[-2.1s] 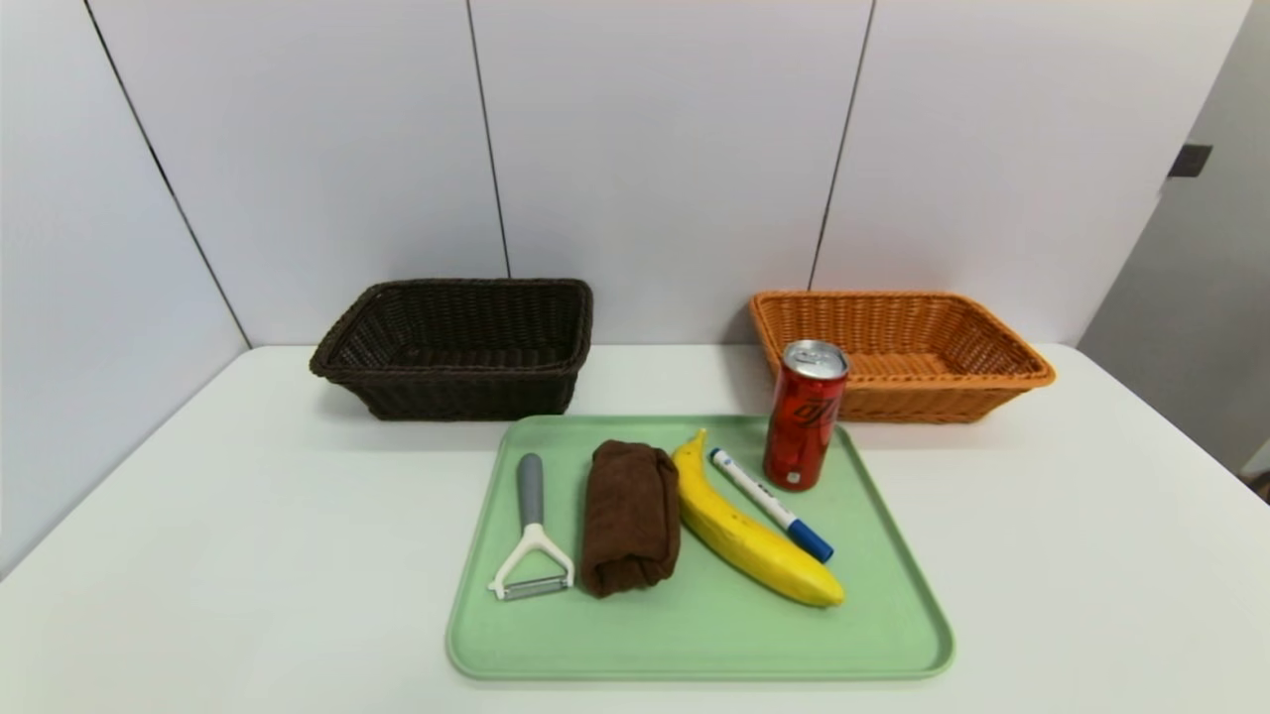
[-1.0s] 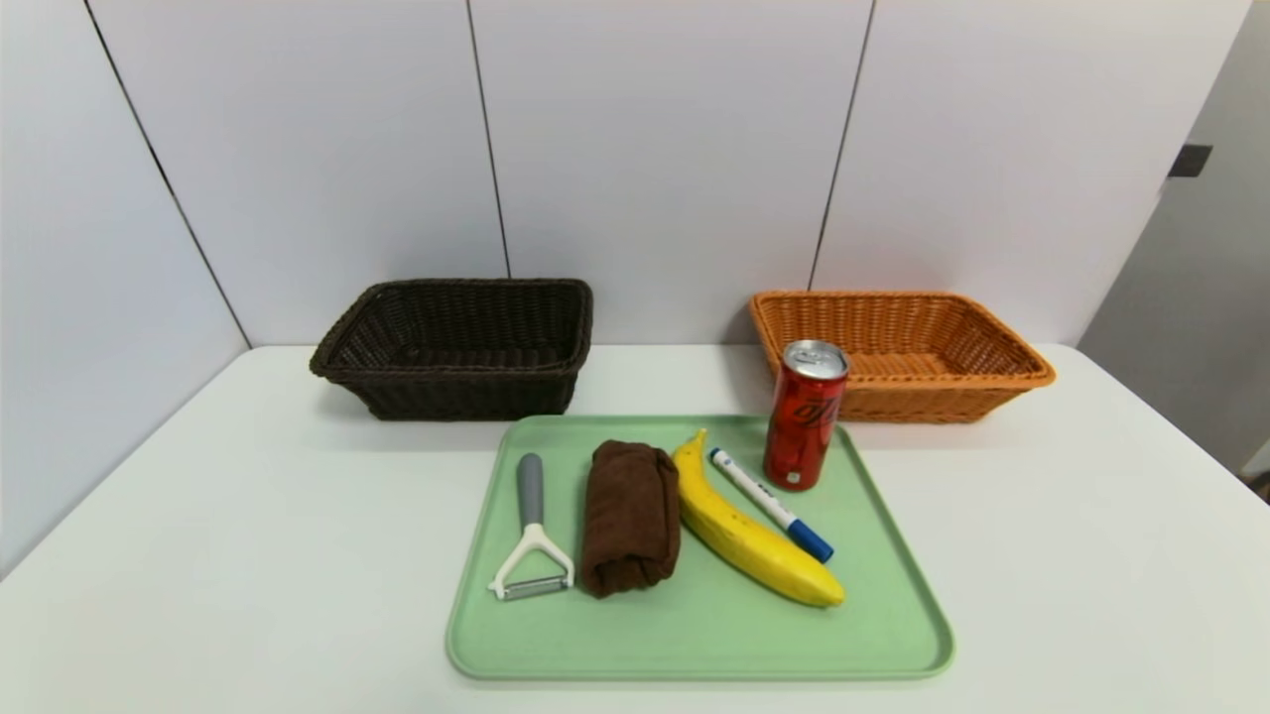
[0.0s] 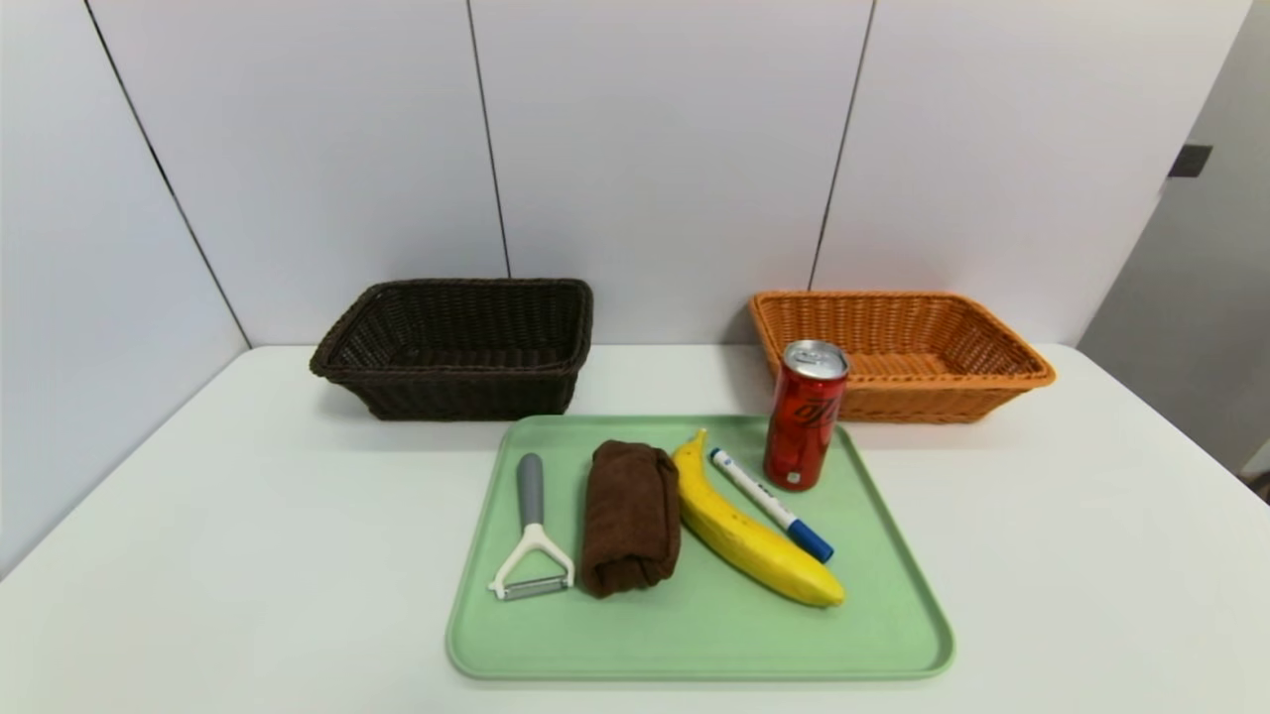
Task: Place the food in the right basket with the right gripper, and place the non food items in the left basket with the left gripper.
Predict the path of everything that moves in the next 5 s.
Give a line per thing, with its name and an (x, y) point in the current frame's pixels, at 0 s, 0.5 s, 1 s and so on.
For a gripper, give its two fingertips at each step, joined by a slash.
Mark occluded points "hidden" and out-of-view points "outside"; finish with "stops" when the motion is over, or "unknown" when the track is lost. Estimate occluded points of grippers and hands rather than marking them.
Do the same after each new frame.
robot's left gripper: outside outside outside/(59, 704) (50, 544)/(165, 566) (228, 497)/(321, 536) (335, 493)/(420, 545) (415, 484)/(503, 528) (454, 477)/(556, 490) (467, 480)/(573, 478) (484, 484)/(586, 481) (487, 485)/(588, 483)
robot's right gripper: outside outside/(1193, 573) outside (1225, 576)/outside (1108, 550)/(1187, 485) (1067, 520)/(1126, 449) (1043, 517)/(1103, 453) (1039, 519)/(1099, 456) (1039, 525)/(1099, 461) (1041, 532)/(1102, 469) (1033, 524)/(1095, 462)

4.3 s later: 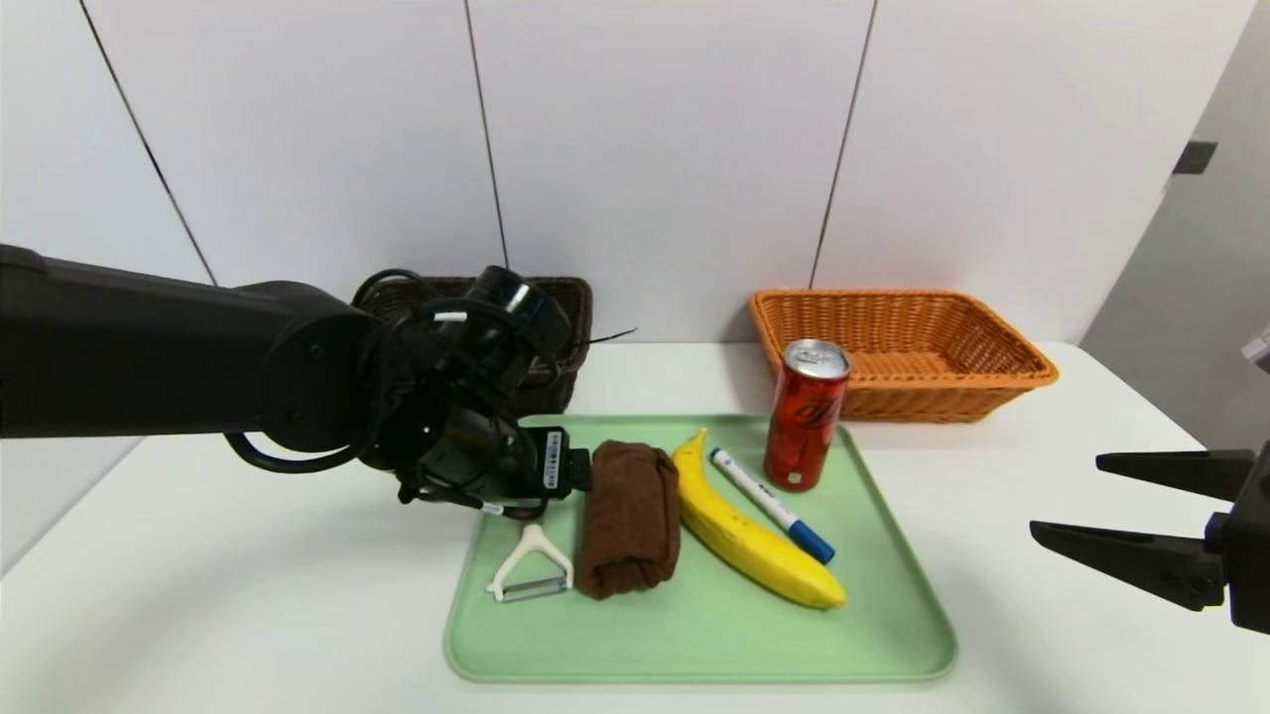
rolled brown towel: (631, 516) (631, 516) (631, 516) (631, 516) (631, 516) (631, 516) (628, 517) (625, 518) (616, 507) (584, 471) (510, 385)
robot's left gripper: (480, 484)/(583, 482) (486, 485)/(587, 482) (488, 483)/(589, 480) (505, 464)/(612, 464) (583, 483)/(693, 497) (577, 502)/(680, 520) (573, 498)/(677, 517) (567, 505)/(668, 524) (602, 513)/(632, 519) (598, 476)/(621, 480) (527, 342)/(551, 348)
robot's right gripper: (1039, 532)/(1099, 468) (1034, 521)/(1097, 458) (1033, 526)/(1096, 463) (1033, 527)/(1096, 464) (1036, 532)/(1104, 472) (1039, 536)/(1109, 476) (1041, 539)/(1111, 480) (1043, 543)/(1113, 483) (1046, 543)/(1116, 482) (1052, 540)/(1124, 480) (1055, 539)/(1127, 479)

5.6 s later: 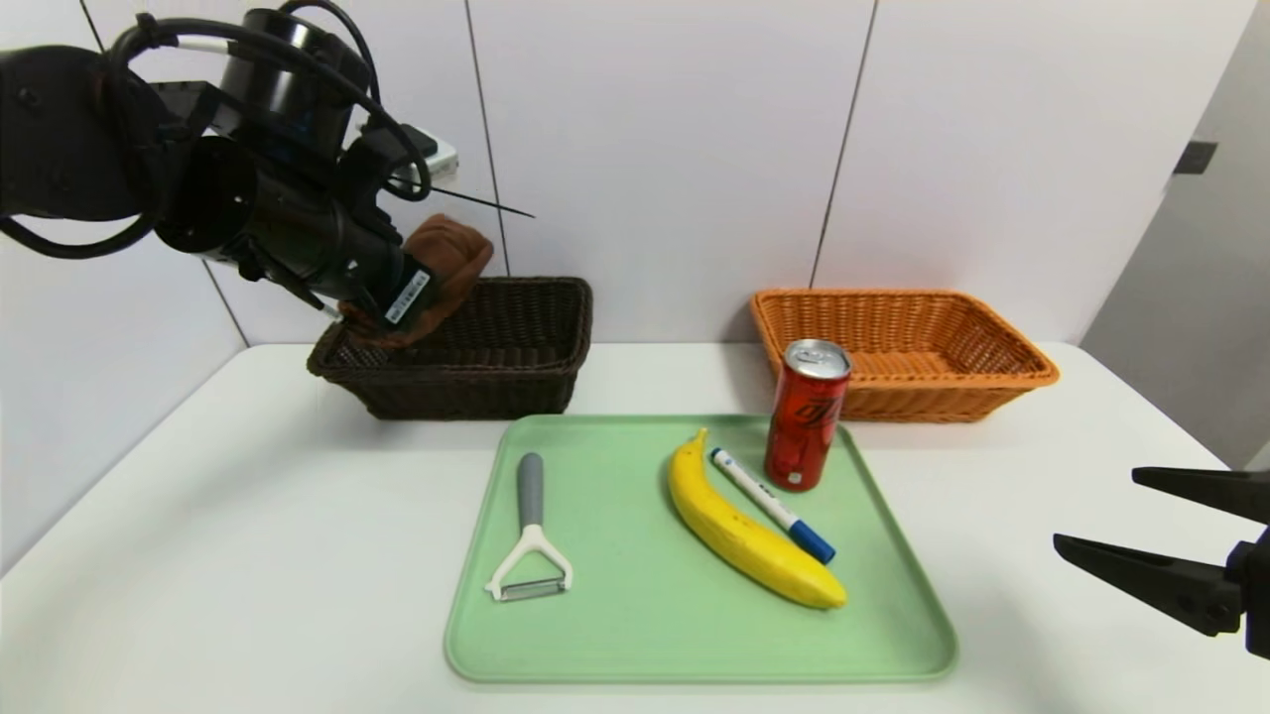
rolled brown towel: (421, 282) (419, 282) (431, 295) (442, 308) (452, 321) (463, 334) (470, 343) hidden (470, 343) hidden hidden
robot's left gripper: (412, 285)/(430, 296) (410, 260)/(422, 274) (427, 286)/(439, 299) (425, 291)/(451, 321) (414, 279)/(459, 325) (397, 258)/(472, 287) (449, 331)/(550, 332) (481, 413)/(589, 410) (487, 461)/(590, 461) (504, 476)/(601, 474) (506, 484)/(602, 483)
robot's right gripper: (1062, 546)/(1134, 482) (1062, 551)/(1134, 488) (1062, 552)/(1138, 490) (1062, 555)/(1138, 493) (1065, 556)/(1142, 494) (1071, 555)/(1148, 493) (1070, 558)/(1147, 497) stops

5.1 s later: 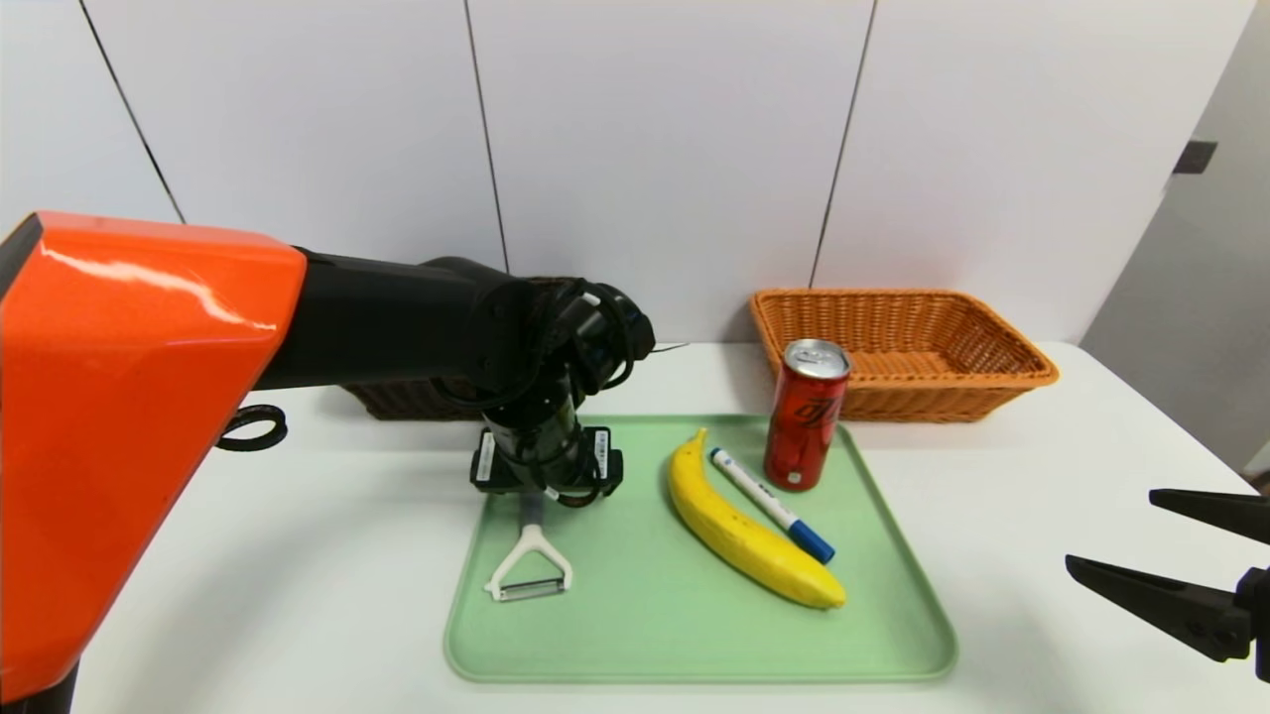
grey and white peeler: (530, 532) (530, 532) (545, 522) (548, 495) (504, 397) (434, 327) (403, 298) (410, 294) (415, 298) (418, 310) (424, 327)
robot's left gripper: (507, 486)/(603, 485) (514, 488)/(600, 487) (551, 493)/(565, 493) (550, 467)/(566, 467) (534, 381)/(550, 385) (470, 284)/(483, 294) (415, 265)/(425, 275) (442, 272)/(451, 282) (449, 262)/(455, 273) (447, 289)/(453, 299) (440, 289)/(460, 320)

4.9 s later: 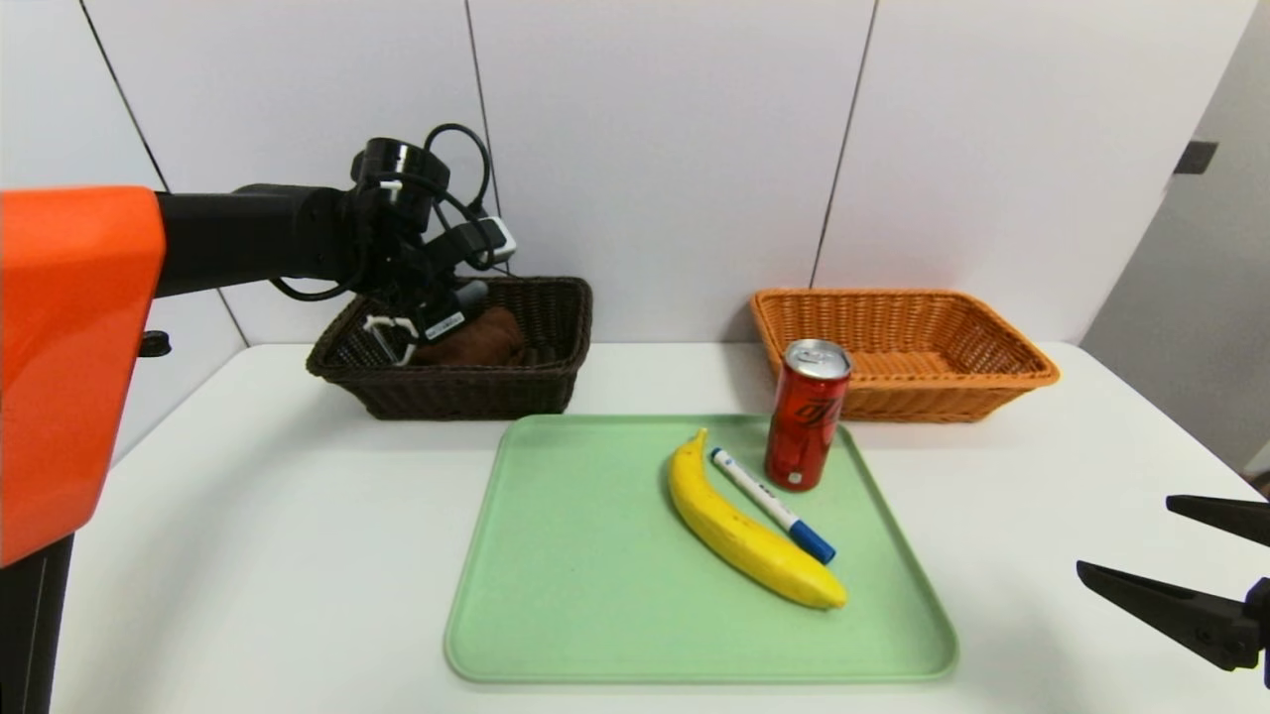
grey and white peeler: (421, 321) (434, 344) stops
robot's left gripper: (443, 293)/(456, 314) (432, 273)/(471, 316) (448, 257)/(519, 295) (460, 281)/(562, 307) (410, 371)/(536, 395) (303, 451)/(442, 482) (274, 467)/(414, 500) (277, 467)/(417, 500) (288, 472)/(427, 506) (291, 481)/(428, 517) (294, 481)/(431, 516)
robot's right gripper: (1085, 572)/(1168, 510) (1088, 572)/(1172, 509) (1098, 573)/(1187, 512) (1106, 568)/(1198, 505) (1098, 552)/(1179, 479) (1012, 565)/(1058, 460) (857, 575)/(902, 478) (763, 566)/(819, 483) (729, 583)/(788, 500) (705, 594)/(764, 515) (698, 602)/(756, 525)

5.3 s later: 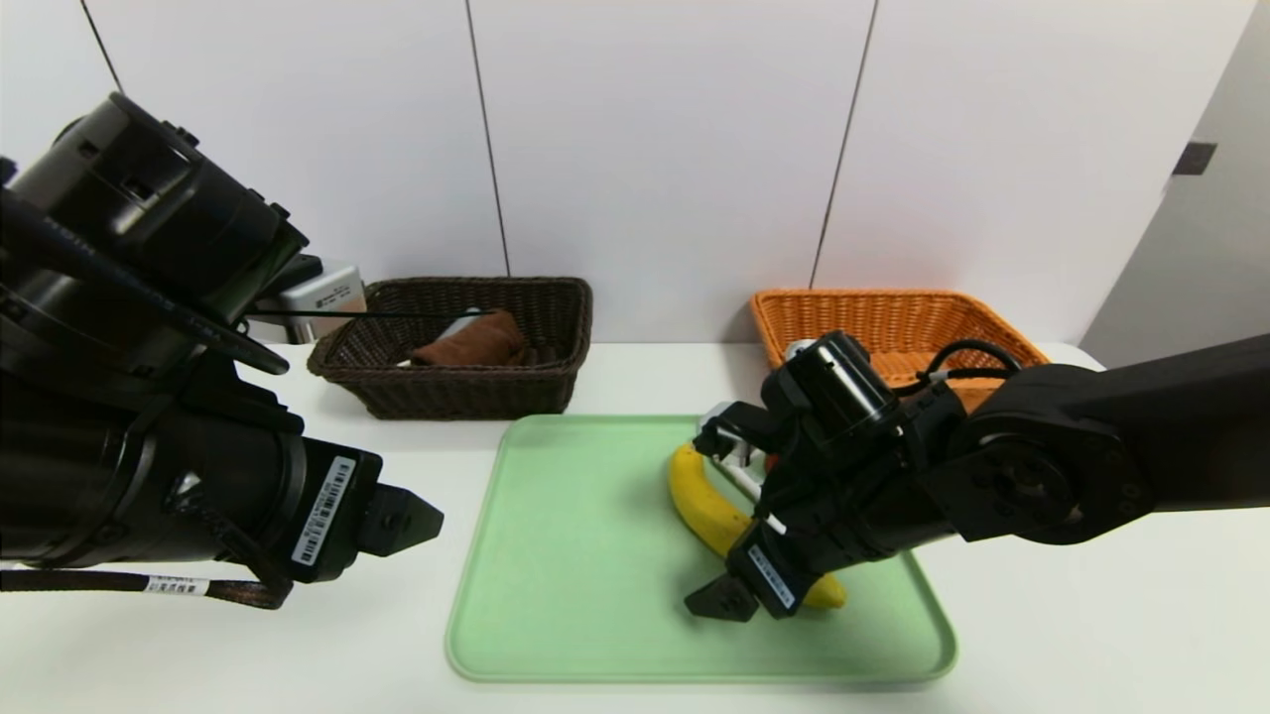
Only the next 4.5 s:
yellow banana: (746, 534) (741, 540) (739, 539) (762, 494) (805, 434) (917, 312) (980, 255) (950, 259) (903, 279) (880, 296)
robot's left gripper: (295, 481)/(432, 516) (294, 480)/(431, 515) (292, 481)/(430, 516) (284, 480)/(422, 514) (277, 478)/(416, 512) (276, 473)/(416, 507) (283, 464)/(422, 496) (291, 462)/(429, 493) stops
robot's right gripper: (698, 605)/(756, 528) (709, 592)/(749, 539) (727, 575)/(743, 554) (738, 549)/(753, 526) (799, 469)/(815, 443) (905, 326)/(924, 306) (981, 292)/(1002, 273) (946, 294)/(962, 276) (912, 313)/(921, 292) (893, 335)/(899, 314)

